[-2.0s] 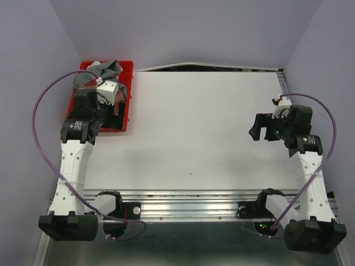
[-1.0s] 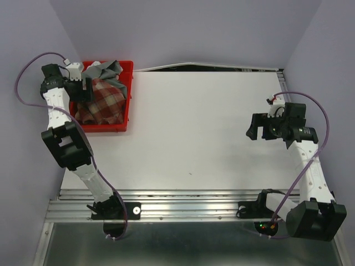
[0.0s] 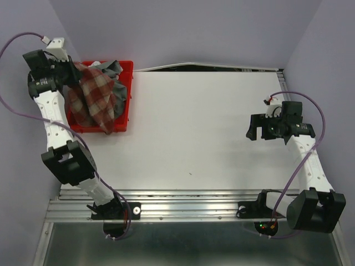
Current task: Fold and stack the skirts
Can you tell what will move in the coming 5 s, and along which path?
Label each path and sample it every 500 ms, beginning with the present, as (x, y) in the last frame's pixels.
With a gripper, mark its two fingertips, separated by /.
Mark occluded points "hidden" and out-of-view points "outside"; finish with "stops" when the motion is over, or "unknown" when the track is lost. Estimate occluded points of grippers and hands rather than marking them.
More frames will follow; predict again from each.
red plaid skirt: (93, 98) (129, 71) (198, 132) (198, 131) (198, 131) (203, 126) (216, 129) (217, 129) (217, 126) (218, 125) (222, 126)
robot's left gripper: (82, 74)/(82, 74) (135, 50)/(135, 50) (187, 107)/(189, 108) (167, 105)/(178, 118) (176, 126)/(184, 141) (181, 119)/(181, 119) (191, 146)/(191, 146) (186, 137)/(186, 137) (202, 109)/(202, 109) (220, 103)/(220, 103) (224, 107)/(230, 103)
robot's right gripper: (247, 134)/(264, 133) (246, 134)/(263, 132) (241, 130)/(256, 127) (238, 137)/(251, 133) (224, 140)/(235, 139) (231, 128)/(231, 128) (248, 107)/(248, 107) (248, 114)/(260, 114) (221, 115)/(232, 106) (211, 125)/(224, 119) (230, 122)/(230, 122)

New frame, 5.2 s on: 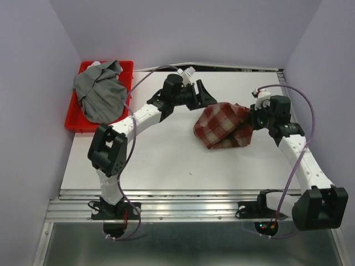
red plaid skirt: (224, 126) (232, 131) (232, 131) (232, 131) (232, 131) (222, 119) (203, 132) (190, 151) (190, 151) (191, 149) (196, 141)
robot's left gripper: (208, 105)/(217, 102) (190, 110)/(198, 116) (173, 111)/(182, 116) (171, 116)/(180, 121) (164, 114)/(172, 118) (161, 114)/(169, 117) (151, 105)/(161, 110) (158, 127)/(162, 138) (177, 147)/(179, 158) (184, 150)/(186, 154) (175, 130)/(175, 130)
robot's right gripper: (247, 120)/(247, 120) (248, 136)/(262, 126) (207, 122)/(218, 113) (212, 118)/(226, 107) (214, 124)/(224, 115) (206, 95)/(206, 95) (227, 100)/(227, 100) (234, 145)/(234, 145) (235, 146)/(235, 146) (238, 147)/(238, 147) (247, 140)/(247, 140)

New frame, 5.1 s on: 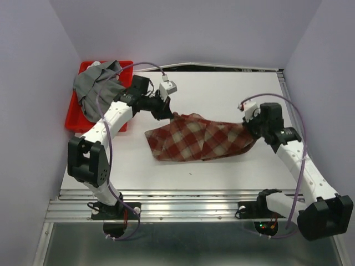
red plaid skirt: (197, 139) (215, 99) (211, 113) (213, 66) (210, 92) (205, 123) (204, 127) (198, 127) (192, 127) (193, 128) (199, 136)
robot's left gripper: (173, 116)/(173, 116) (165, 81)/(165, 81) (166, 70)/(166, 70) (166, 32)/(166, 32) (162, 97)/(162, 97) (154, 127)/(156, 146) (170, 128)/(174, 137) (168, 124)/(172, 128) (164, 103)/(171, 110) (168, 139)/(171, 147) (170, 148)/(172, 155)
robot's right gripper: (252, 128)/(252, 128) (264, 77)/(264, 77) (258, 73)/(258, 73) (259, 32)/(259, 32) (239, 106)/(239, 106) (238, 150)/(244, 131) (233, 124)/(241, 114) (227, 150)/(232, 139) (217, 137)/(223, 127) (223, 146)/(229, 138) (232, 171)/(234, 162)

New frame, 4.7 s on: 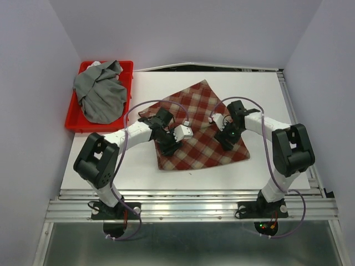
red plaid skirt: (193, 129) (202, 140) (202, 140) (202, 140) (202, 140) (201, 140) (201, 139) (200, 138) (199, 135) (196, 125) (196, 134)
robot's left gripper: (170, 147)/(172, 155) (171, 149)/(172, 156) (165, 91)/(170, 99) (160, 95)/(166, 101) (156, 105)/(162, 109) (160, 107)/(160, 107) (159, 107)/(159, 107) (159, 107)/(159, 107) (159, 105)/(159, 105) (154, 88)/(154, 88) (150, 131)/(151, 134)
robot's right gripper: (225, 151)/(230, 141) (230, 171)/(232, 162) (229, 106)/(237, 98) (223, 95)/(231, 86) (222, 101)/(226, 94) (224, 98)/(224, 98) (224, 91)/(230, 82) (223, 100)/(227, 91) (225, 96)/(225, 96) (234, 77)/(234, 77) (233, 130)/(234, 125)

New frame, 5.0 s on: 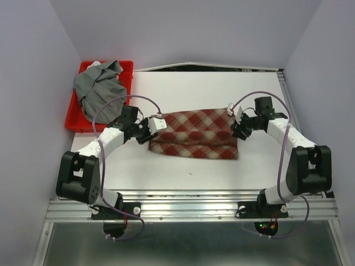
red plaid skirt: (196, 135) (196, 135) (196, 135) (195, 131) (197, 106) (203, 72) (211, 123) (208, 135) (202, 135) (203, 141) (205, 144)
robot's left gripper: (150, 131)/(152, 138) (150, 119)/(155, 134) (152, 130)/(152, 142) (153, 127)/(153, 128) (149, 59)/(149, 59) (136, 63)/(137, 64) (147, 91)/(147, 92) (158, 114)/(158, 114) (155, 105)/(155, 106) (155, 140)/(155, 141) (157, 147)/(157, 148)
robot's right gripper: (232, 135)/(235, 127) (231, 131)/(236, 117) (226, 145)/(228, 136) (228, 134)/(228, 134) (248, 57)/(248, 57) (274, 47)/(274, 47) (271, 58)/(271, 58) (236, 91)/(236, 91) (240, 83)/(240, 83) (243, 124)/(243, 124) (242, 148)/(242, 148)

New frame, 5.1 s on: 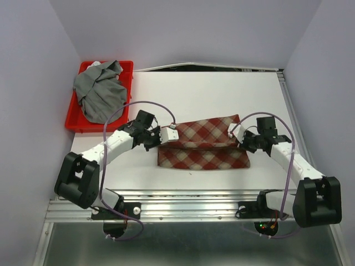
red plaid skirt: (205, 145) (205, 146) (207, 155) (204, 139) stops
robot's left gripper: (158, 143)/(158, 144) (158, 140)/(159, 141) (164, 172)/(164, 175) (164, 163)/(165, 176) (169, 136)/(174, 154) (175, 147)/(178, 165) (175, 150)/(177, 168) (177, 152)/(178, 171) (175, 148)/(177, 166) (175, 151)/(176, 169) (176, 152)/(176, 170)
robot's right gripper: (242, 144)/(242, 144) (248, 139)/(248, 139) (247, 169)/(247, 169) (244, 145)/(244, 145) (244, 139)/(244, 139) (244, 140)/(244, 140) (244, 140)/(244, 140) (244, 140)/(244, 140) (244, 141)/(244, 141) (245, 141)/(245, 141) (247, 143)/(248, 141)

